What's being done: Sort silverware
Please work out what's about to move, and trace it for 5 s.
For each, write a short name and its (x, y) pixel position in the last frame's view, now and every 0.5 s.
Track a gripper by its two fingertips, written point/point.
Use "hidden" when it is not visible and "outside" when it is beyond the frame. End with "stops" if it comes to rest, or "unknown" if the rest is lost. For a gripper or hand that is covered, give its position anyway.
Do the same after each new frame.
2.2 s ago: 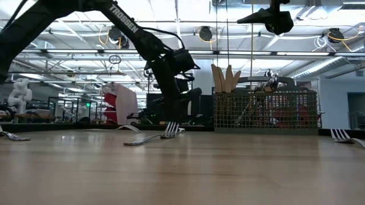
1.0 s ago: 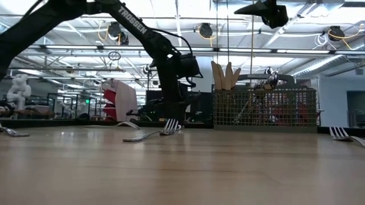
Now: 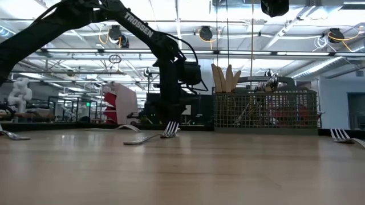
silver metal fork: (169, 132) (157, 134) (154, 134) (153, 134) (156, 126) (177, 79) (217, 15) (252, 41) (260, 52) (261, 61) (260, 63)
robot's left gripper: (167, 132)/(173, 132) (164, 120)/(169, 121) (164, 127)/(170, 127) (163, 136)/(168, 136) (163, 132)/(163, 132) (184, 84)/(184, 84) (225, 17)/(225, 17) (255, 32)/(256, 32) (257, 56)/(258, 56) (262, 53)/(262, 53) (261, 53)/(261, 53)

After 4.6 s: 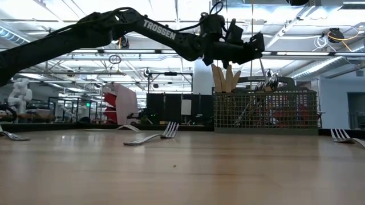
silver metal fork: (261, 63) (260, 63) (266, 71) (276, 83) (308, 119) (306, 134) (303, 135) stops
silver metal fork: (351, 140) (351, 140) (351, 140) (351, 140) (351, 140) (351, 140) (351, 140) (351, 140) (351, 140) (351, 140) (337, 135)
robot's left gripper: (262, 53)/(262, 53) (261, 53)/(262, 53) (259, 54)/(263, 52) (261, 56)/(264, 55) (262, 60)/(263, 60) (274, 52)/(275, 52) (223, 57)/(223, 56) (211, 47)/(211, 47) (201, 38)/(201, 37) (215, 26)/(215, 26) (218, 20)/(218, 20)
robot's right gripper: outside outside outside outside outside outside (310, 33)/(315, 50) (335, 95)/(336, 100) (340, 98)/outside (342, 133)/outside (345, 143)/(347, 143)

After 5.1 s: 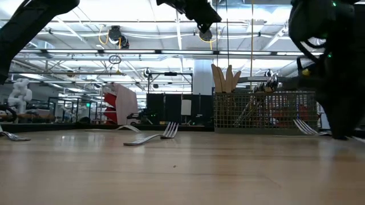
silver metal fork: (334, 134) (290, 63) (291, 36) (309, 35) (294, 57) (279, 64) (280, 89) (281, 109) stops
robot's left gripper: (220, 19)/(220, 18) outside (254, 3)/(254, 2) outside (224, 26)/(224, 26) (221, 17)/(221, 16) (220, 14)/(220, 13) (219, 13)/(219, 13) (219, 13)/(219, 13) (219, 13)/(219, 13) (216, 13)/(216, 13)
robot's right gripper: (340, 136)/(342, 136) (286, 64)/(286, 64) (289, 34)/(289, 34) (306, 41)/(307, 41) (292, 62)/(292, 62) (278, 69)/(278, 69) (275, 74)/(280, 75) (276, 68)/(283, 70) (270, 66)/(271, 71) (291, 112)/(294, 115) (296, 116)/(297, 117)

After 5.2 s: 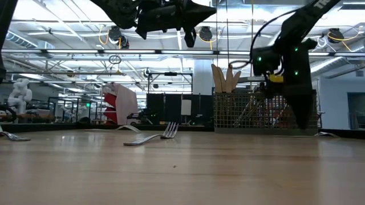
silver metal fork: (307, 135) (307, 135) (307, 135) (308, 135) (309, 135) (310, 136) (310, 136) (310, 136) (307, 134) (295, 124) (270, 58)
robot's right gripper: (302, 127)/(303, 127) (308, 135)/(309, 134) (295, 131)/(297, 132) (277, 128)/(280, 128) (279, 138)/(283, 138) (245, 109)/(252, 115) (313, 108)/(327, 108) (314, 128)/(328, 130) (311, 137)/(323, 139) (301, 133)/(301, 133) (264, 58)/(264, 58)

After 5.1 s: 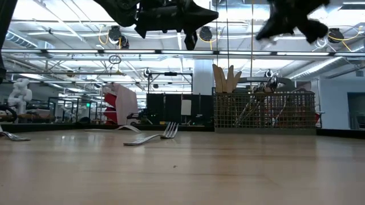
silver metal fork: (265, 42) hidden hidden (244, 1) (238, 3) (239, 3) (242, 10) (251, 23) (266, 41) (260, 52) (261, 60)
robot's left gripper: (218, 14)/(218, 14) outside outside outside outside outside outside outside (269, 19)/(269, 19) (262, 31)/(262, 30) (264, 42)/(265, 42)
robot's right gripper: (258, 40)/(258, 40) outside outside outside outside outside outside outside outside outside outside

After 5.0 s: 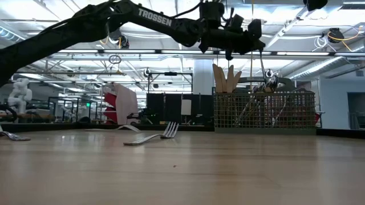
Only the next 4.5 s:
silver metal fork: (261, 60) (260, 62) (260, 63) (261, 61) (260, 47) (262, 23) (270, 18) (270, 17) (275, 17) (283, 20)
robot's left gripper: (264, 42)/(265, 42) (264, 47)/(265, 47) (264, 48)/(264, 47) (261, 37)/(261, 37) (262, 29)/(262, 29) (260, 4)/(260, 4) outside outside (263, 18)/(265, 9) (229, 18)/(230, 10)
robot's right gripper: outside outside outside outside/(270, 0) (272, 12)/(277, 17) (267, 7)/(273, 12) (262, 9)/(268, 15) (264, 11)/(264, 11) (269, 9)/(269, 9) (280, 22)/(280, 22)

